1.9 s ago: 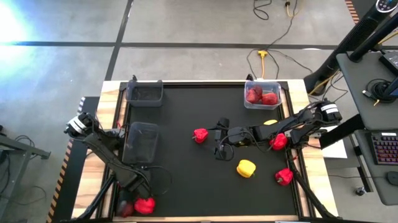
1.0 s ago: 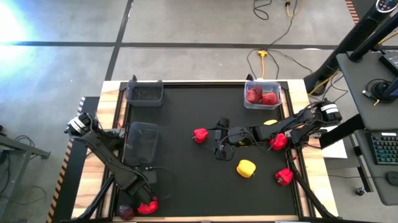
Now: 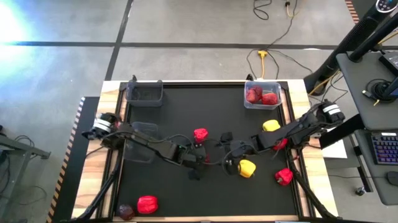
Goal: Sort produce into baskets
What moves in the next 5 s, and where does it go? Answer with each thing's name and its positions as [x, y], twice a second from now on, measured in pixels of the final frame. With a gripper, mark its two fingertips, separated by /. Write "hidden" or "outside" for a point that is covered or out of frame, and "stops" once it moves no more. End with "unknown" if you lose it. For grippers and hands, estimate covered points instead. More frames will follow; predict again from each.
glossy red onion: [203, 159] [204, 159] hidden hidden hidden hidden hidden [271, 88] stops
large red bell pepper: [147, 204] [147, 204] [147, 204] [147, 204] [147, 204] [147, 204] [147, 204] [148, 204] [148, 204] [149, 204] [156, 206]
left gripper: [207, 153]/[205, 165] [207, 154]/[204, 167] [205, 154]/[200, 172] [184, 172]/[172, 186] [164, 190]/[144, 200] [150, 201]/[126, 209] [145, 203]/[121, 210] [141, 206]/[118, 212] [138, 208]/[118, 214] [138, 208]/[119, 214] [139, 208]/[124, 215]
right gripper: [212, 145]/[213, 164] [200, 151]/[203, 168] [198, 154]/[201, 167] [223, 127]/[224, 140] [248, 101]/[247, 114] [266, 84]/[263, 97] [267, 84]/[263, 98] [254, 94]/[252, 110] [243, 110]/[241, 126] stops

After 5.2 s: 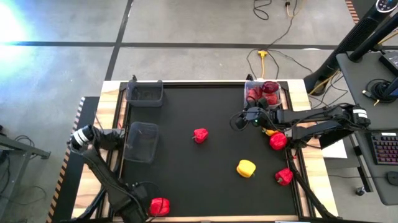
left gripper: [140, 209]/[126, 215] [174, 182]/[165, 193] [204, 155]/[200, 169] [205, 150]/[202, 167] [197, 139]/[194, 160] [180, 121]/[182, 141] [171, 114]/[178, 132] [169, 114]/[176, 132] [171, 117]/[176, 136] stops
right gripper: [243, 110]/[241, 126] [236, 114]/[236, 134] [224, 129]/[225, 149] [210, 144]/[213, 161] [201, 147]/[207, 166] [197, 151]/[206, 168] [194, 153]/[203, 167] [201, 143]/[207, 155] [235, 98]/[235, 110] [253, 82]/[249, 94] [255, 81]/[249, 94]

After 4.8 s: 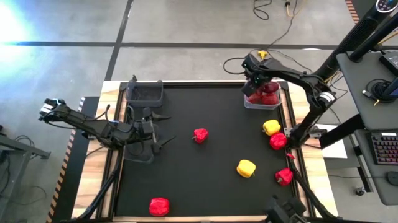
small red bell pepper: [200, 135] [200, 135] [200, 135] [200, 135] [200, 135] [200, 135] [201, 135] [190, 134] [173, 135] [163, 135] [153, 135]
left gripper: [172, 117]/[177, 136] [172, 117]/[177, 136] [174, 119]/[177, 139] [180, 122]/[179, 144] [197, 125]/[196, 147] [203, 127]/[201, 144] [204, 128]/[201, 143] [194, 128]/[190, 142] [176, 128]/[171, 143] [166, 129]/[160, 143] [156, 130]/[150, 143]
right gripper: [254, 81]/[249, 94] [255, 81]/[249, 94] [249, 94]/[244, 108] [233, 125]/[232, 145] [225, 144]/[227, 161] [226, 147]/[225, 162] [227, 148]/[225, 162] [228, 149]/[226, 163] stops

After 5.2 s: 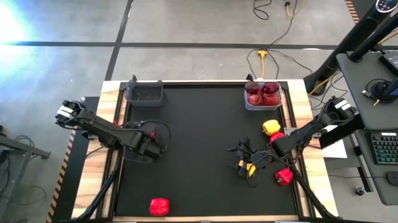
large red bell pepper: [159, 207] [159, 207] [159, 207] [159, 207] hidden hidden hidden hidden hidden hidden [135, 142]
left gripper: [152, 130]/[146, 143] [158, 154]/[147, 166] [163, 179]/[149, 189] [168, 203]/[151, 212] [161, 185]/[146, 195] [154, 166]/[140, 177] [147, 150]/[136, 161] [144, 140]/[133, 152] [150, 134]/[138, 153] [188, 117]/[182, 138] [212, 103]/[211, 122]
right gripper: [226, 151]/[227, 166] [225, 147]/[227, 163] [223, 144]/[226, 160] [222, 141]/[226, 157] [221, 140]/[226, 156] [221, 139]/[226, 155] [220, 138]/[226, 154] [220, 138]/[226, 154] [223, 143]/[228, 159] [246, 156]/[254, 172] [265, 166]/[274, 181]

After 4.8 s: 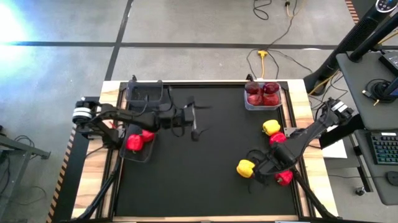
red bell pepper: [284, 177] hidden hidden hidden [275, 164] [251, 160] [212, 154] [186, 151] stops
left gripper: [211, 107]/[208, 128] [213, 96]/[215, 114] [214, 90]/[218, 106] [214, 94]/[216, 111] [213, 99]/[215, 115] [200, 108]/[199, 125] [179, 121]/[173, 138] [168, 126]/[161, 144] [171, 125]/[166, 143] [176, 129]/[171, 146] [182, 136]/[177, 153]
right gripper: [261, 164]/[269, 180] [271, 168]/[281, 183] [277, 168]/[287, 182] [274, 164]/[283, 177] [271, 160]/[280, 172] [246, 154]/[254, 167] [208, 148]/[213, 161] [183, 144]/[186, 158] [182, 142]/[186, 159] [187, 143]/[193, 166] [195, 153]/[203, 179]

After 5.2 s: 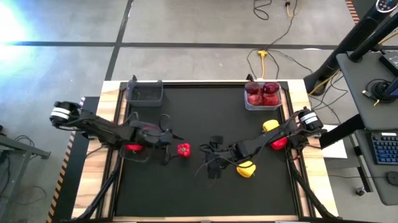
red bell pepper: [183, 150] [183, 150] [177, 157] hidden hidden [139, 133] [137, 133] [137, 133] [137, 133] hidden hidden
red bell pepper: [278, 141] [278, 141] [278, 141] [278, 141] [278, 141] [278, 141] [279, 141] [280, 140] [264, 140] [223, 143] [199, 145]
yellow bell pepper: [246, 168] [246, 168] [246, 168] [246, 168] [246, 168] [246, 168] [247, 169] [255, 167] [266, 163] stops
left gripper: [184, 139]/[179, 155] [186, 143]/[182, 157] [167, 143]/[160, 155] [144, 129]/[135, 141] [154, 125]/[148, 141] [179, 118]/[183, 141] [185, 120]/[192, 138] [180, 116]/[188, 134] [178, 115]/[185, 133] [178, 119]/[179, 139] [178, 121]/[175, 142]
right gripper: [198, 157]/[207, 184] [199, 163]/[208, 188] [200, 166]/[209, 189] [205, 172]/[215, 191] [226, 161]/[234, 180] [260, 136]/[267, 156] [274, 133]/[279, 151] [277, 132]/[281, 149] [262, 133]/[265, 148] [222, 136]/[225, 151] [198, 138]/[200, 152]

